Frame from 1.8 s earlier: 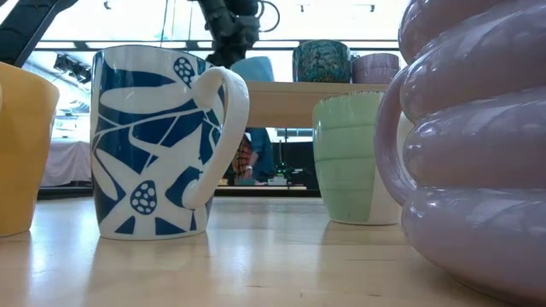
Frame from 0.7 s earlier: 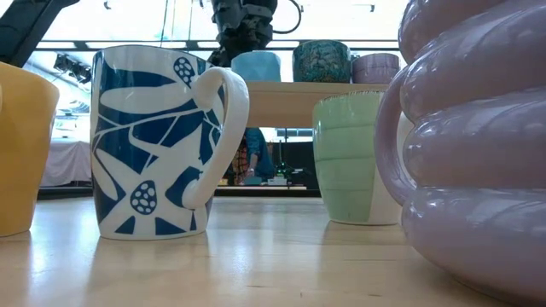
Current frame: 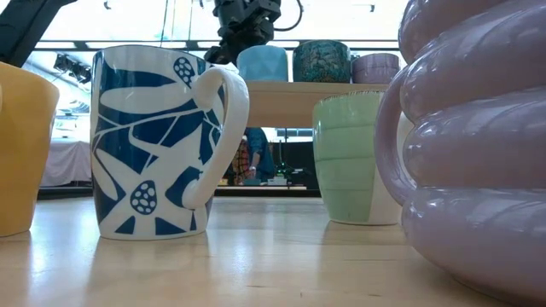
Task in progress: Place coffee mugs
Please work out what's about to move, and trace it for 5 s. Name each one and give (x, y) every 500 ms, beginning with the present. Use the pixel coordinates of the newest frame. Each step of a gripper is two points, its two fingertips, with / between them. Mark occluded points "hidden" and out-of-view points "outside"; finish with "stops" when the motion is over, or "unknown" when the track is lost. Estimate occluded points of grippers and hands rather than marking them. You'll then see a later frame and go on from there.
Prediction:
robot's left gripper: (250, 77)/(252, 75) (251, 76)/(255, 73) (254, 77)/(263, 68) (253, 64)/(261, 53) (242, 16)/(244, 7) outside outside (150, 17)/outside (136, 25)/(118, 9) (127, 32)/(106, 18) (119, 30)/(93, 18)

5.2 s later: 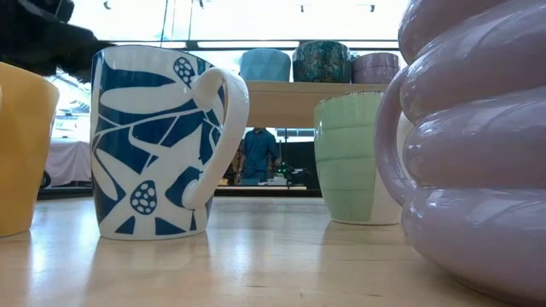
robot's left gripper: (116, 47)/(89, 35) (117, 70)/(94, 55) (132, 69)/(115, 58) stops
robot's right gripper: outside outside outside outside outside/(342, 23) (359, 28)/(344, 47) (359, 54)/(346, 70) (360, 64)/(344, 80) (374, 75)/(356, 90) (397, 91)/(377, 103) (355, 68)/(349, 89)

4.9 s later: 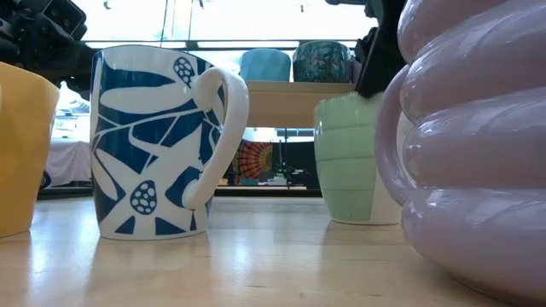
light green and white mug: (365, 158) (365, 158) (365, 158) (365, 158) (373, 157) (386, 156) (405, 121) hidden hidden hidden (408, 24)
robot's right gripper: (366, 82)/(357, 101) (337, 40)/(336, 67) (361, 79)/(358, 90) (371, 99)/(368, 106) (386, 144)/(382, 145) (402, 149)/(401, 149) (438, 121)/(436, 122) (489, 60)/(485, 63) (524, 0)/(517, 7) outside outside

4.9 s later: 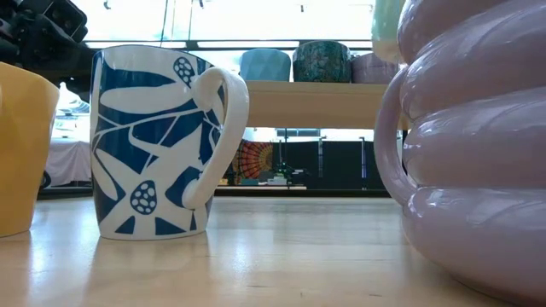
light green and white mug: (408, 20) (408, 40) (409, 49) (408, 50) stops
robot's right gripper: outside (419, 22)/(417, 25) (419, 41)/(418, 43) (418, 40)/(417, 43) (421, 45)/(419, 48) (421, 47)/(416, 56) (421, 45)/(413, 58) (419, 45)/(412, 58) (407, 29)/(401, 44) (406, 6)/(401, 22) outside

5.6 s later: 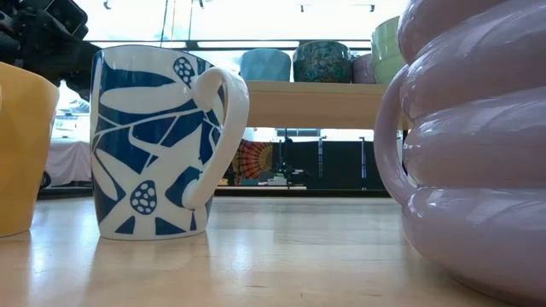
robot's left gripper: (132, 71)/(115, 57) (126, 46)/(106, 28) (111, 48)/(90, 28) outside outside outside outside (83, 5)/outside outside outside (140, 43)/(111, 20)
robot's right gripper: outside outside outside outside outside outside outside (354, 3)/(346, 5) (359, 11)/(350, 12) (363, 18)/(354, 18) (364, 17)/(354, 18)

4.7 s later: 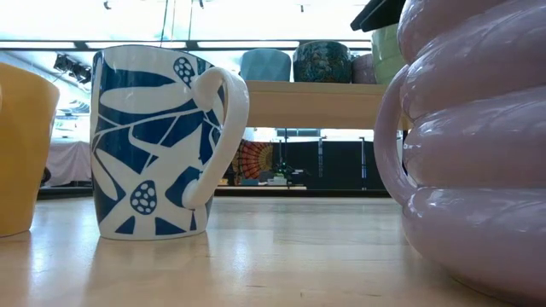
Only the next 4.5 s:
blue and white floral mug: (162, 142) (162, 142) (162, 142) (157, 118) (159, 83) (173, 32) (174, 3) (172, 11) (193, 22) (215, 33)
robot's left gripper: outside (137, 62)/(105, 45) (142, 114)/(106, 110) (128, 126)/(121, 126) (109, 16)/(100, 13) outside outside outside outside (192, 21)/(188, 21)
robot's right gripper: (363, 18)/(354, 18) (364, 17)/(354, 18) (365, 15)/(354, 18) (367, 10)/(355, 17) (373, 4)/(361, 17) (382, 3)/(369, 16) outside/(370, 8) (366, 5)/(360, 15) outside/(347, 11) outside/(347, 8)

